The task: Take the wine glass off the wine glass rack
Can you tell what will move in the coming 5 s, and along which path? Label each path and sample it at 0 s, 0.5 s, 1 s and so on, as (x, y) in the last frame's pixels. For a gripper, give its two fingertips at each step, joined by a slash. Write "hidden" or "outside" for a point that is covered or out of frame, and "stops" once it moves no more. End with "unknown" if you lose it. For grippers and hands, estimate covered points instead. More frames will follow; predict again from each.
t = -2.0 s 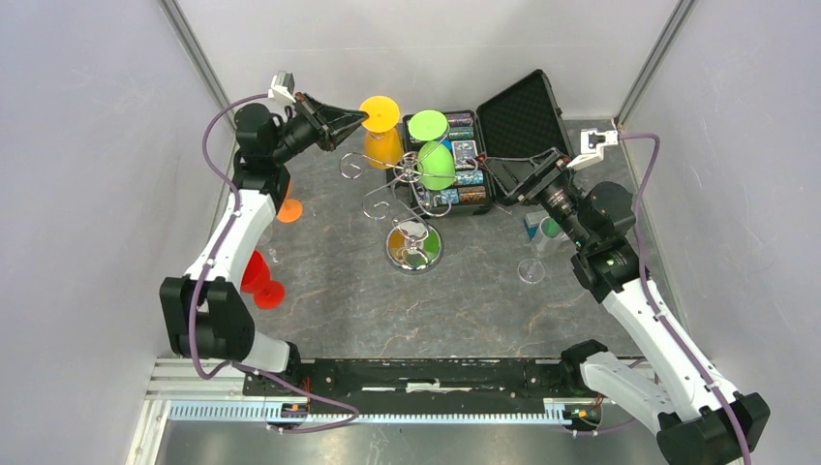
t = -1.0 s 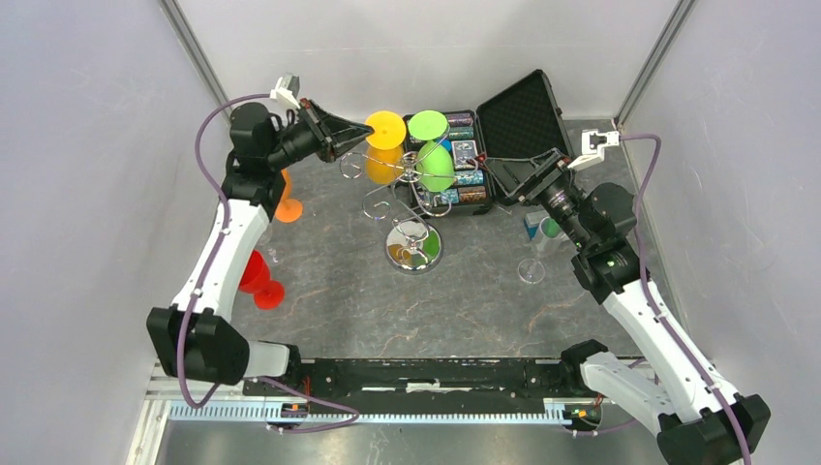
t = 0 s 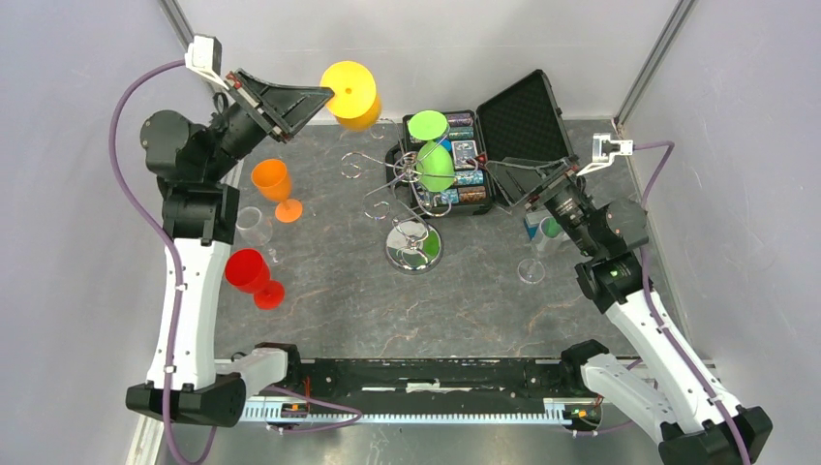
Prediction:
yellow wine glass: (353, 95) (406, 109) (434, 125) (436, 131) (447, 135) (508, 103) (567, 141) (603, 203) (611, 249) (580, 278) (560, 294)
robot's left gripper: (331, 89)/(331, 89) (341, 81)/(341, 81) (374, 103)/(374, 103) (368, 104)/(368, 104) (370, 107)/(368, 107) (385, 136)/(358, 137) (384, 153)/(393, 161) (370, 157)/(389, 166) stops
robot's right gripper: (489, 161)/(505, 158) (466, 143)/(470, 130) (474, 160)/(463, 133) (487, 178)/(469, 146) (469, 161)/(469, 161) (504, 132)/(504, 132) (554, 165)/(554, 165) (597, 202)/(597, 202) (592, 253)/(592, 253) (563, 288)/(563, 288) (546, 303)/(546, 303)

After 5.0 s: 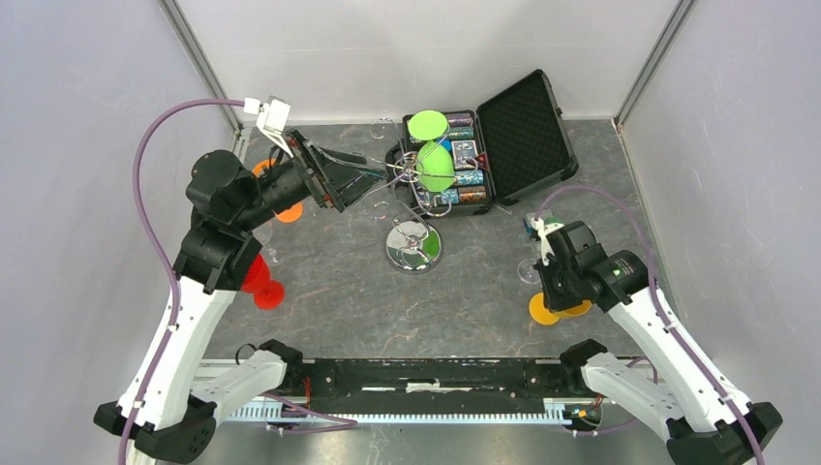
green wine glass: (432, 152) (432, 152) (432, 152) (432, 152) (432, 152) (434, 152) (427, 141) (431, 132) (439, 135) (447, 138) (450, 142)
robot's left gripper: (367, 159)/(386, 170) (367, 157)/(387, 166) (377, 138)/(400, 140) (394, 123)/(415, 115) (407, 133)/(424, 123) (418, 132)/(428, 123) (422, 125)/(422, 125) (426, 111)/(426, 111) (433, 118)/(433, 118) (440, 124)/(440, 124) (442, 125)/(442, 125)
robot's right gripper: (547, 304)/(547, 304) (533, 293)/(550, 288) (533, 224)/(558, 215) (524, 201)/(548, 194) (527, 207)/(551, 200) (527, 209)/(551, 202) stops

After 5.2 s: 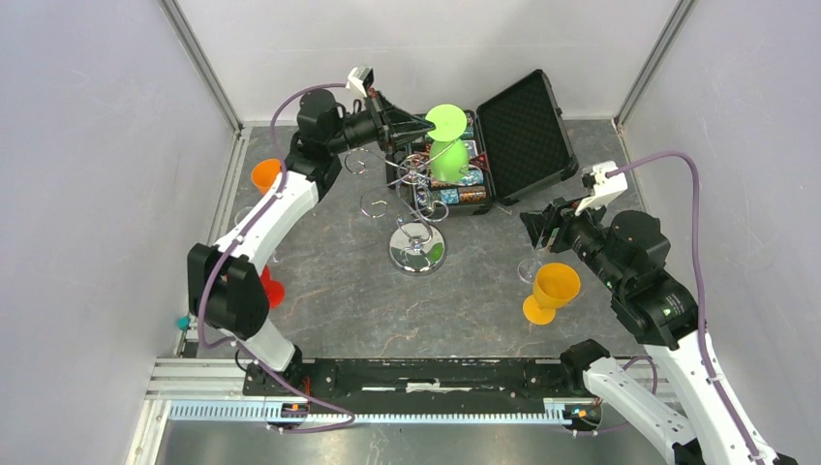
green wine glass: (448, 144) (426, 136) (420, 106) (426, 88) (436, 105) (442, 124) (446, 133) (458, 145) (491, 141) (509, 212) (502, 249)
robot's left gripper: (433, 125)/(433, 125) (414, 119)/(414, 119) (408, 93)/(408, 93) (398, 76)/(398, 76) (394, 96)/(394, 96) (383, 110)/(383, 110) (384, 116)/(384, 116) (384, 129)/(381, 128) (403, 153)/(378, 145) (347, 160)/(373, 166) (306, 177)/(344, 182)
robot's right gripper: (523, 211)/(547, 204) (521, 210)/(548, 204) (511, 214)/(542, 204) (489, 202)/(515, 190) (481, 175)/(496, 158) (493, 181)/(490, 153) (480, 180)/(477, 155) (487, 172)/(487, 172) (506, 156)/(506, 156) (521, 240)/(521, 240) (512, 277)/(512, 277)

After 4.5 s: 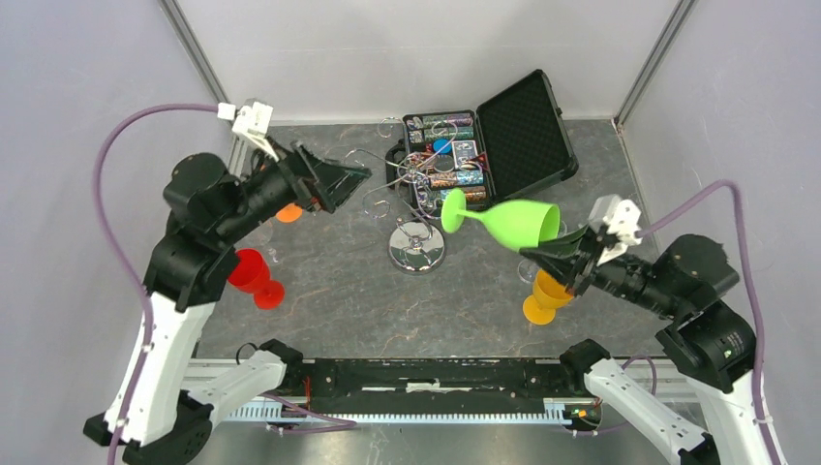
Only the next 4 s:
green wine glass: (508, 222) (501, 251) (497, 276) (495, 290) (493, 297) stops
robot's left gripper: (342, 162)/(369, 168) (306, 178)/(344, 183) (299, 182)/(339, 182) (298, 185)/(338, 185) (293, 186)/(333, 184) (289, 187)/(330, 186) (267, 189)/(308, 189) (228, 214)/(269, 214) (204, 239)/(245, 238)
robot's right gripper: (520, 245)/(520, 245) (511, 278)/(511, 278) (507, 284)/(507, 284) (498, 300)/(498, 300) (486, 307)/(486, 307) (489, 309)/(500, 298) (481, 275)/(511, 250) (553, 208)/(601, 199) (621, 204)/(667, 207)

